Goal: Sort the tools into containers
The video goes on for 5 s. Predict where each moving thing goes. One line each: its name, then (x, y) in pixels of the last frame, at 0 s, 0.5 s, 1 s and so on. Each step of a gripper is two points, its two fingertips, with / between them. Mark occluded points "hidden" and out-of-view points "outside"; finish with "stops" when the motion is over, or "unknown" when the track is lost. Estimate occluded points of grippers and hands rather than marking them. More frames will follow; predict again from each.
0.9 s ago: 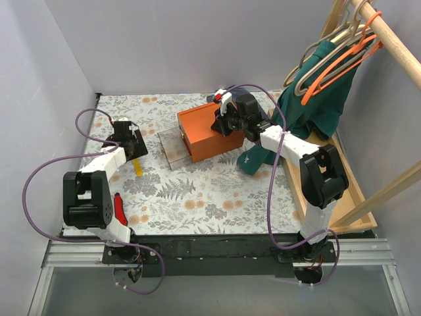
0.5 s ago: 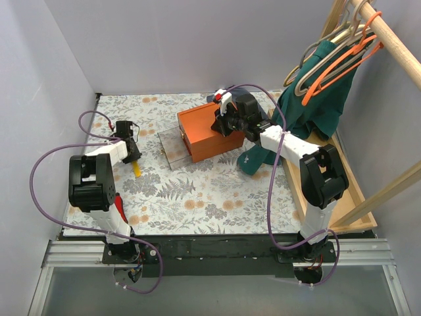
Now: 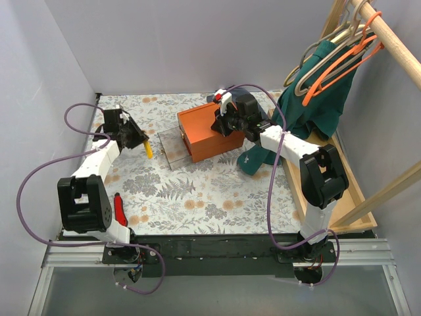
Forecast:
yellow-handled screwdriver: (147, 147) (172, 142) hidden (184, 141) (184, 141) (184, 141) (185, 141) (185, 141) hidden hidden hidden
red utility knife: (120, 210) (120, 210) (120, 210) (120, 210) (120, 210) (123, 197) (133, 153) (170, 137) (178, 144) (178, 149) (178, 149)
robot's left gripper: (144, 141)/(148, 138) (170, 134)/(174, 132) (151, 132)/(163, 125) (109, 178)/(127, 177) (109, 202)/(126, 200) (113, 208)/(121, 206) (122, 150)/(129, 148) (170, 131)/(175, 128) (168, 132)/(177, 127) (157, 132)/(170, 129) (162, 86)/(167, 88)
robot's right gripper: (212, 127)/(212, 127) (212, 127)/(212, 127) (213, 128)/(213, 128) (213, 128)/(213, 128) (211, 126)/(211, 126) (212, 126)/(212, 126) (219, 129)/(219, 129) (224, 128)/(224, 128) (226, 130)/(226, 130) (215, 125)/(225, 112) (209, 92)/(218, 72)

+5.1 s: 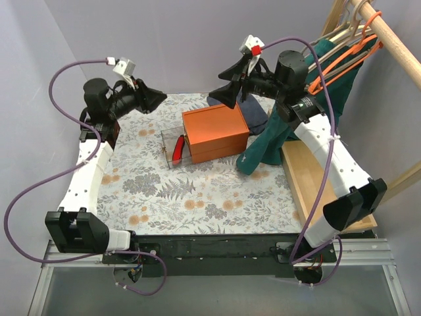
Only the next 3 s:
clear plastic drawer: (179, 147) (179, 147) (179, 147) (185, 145) (199, 142) stops
robot's left gripper: (162, 92)/(166, 94) (156, 128)/(157, 128) (158, 139)/(159, 139) (168, 139)/(169, 139) (185, 139)/(186, 138) (172, 144)/(186, 138) (142, 147)/(164, 148)
robot's right gripper: (209, 92)/(218, 74) (208, 109)/(212, 106) (214, 118)/(214, 118) (214, 119)/(214, 119) (214, 120)/(214, 120) (213, 124)/(218, 120) (223, 135)/(238, 122)

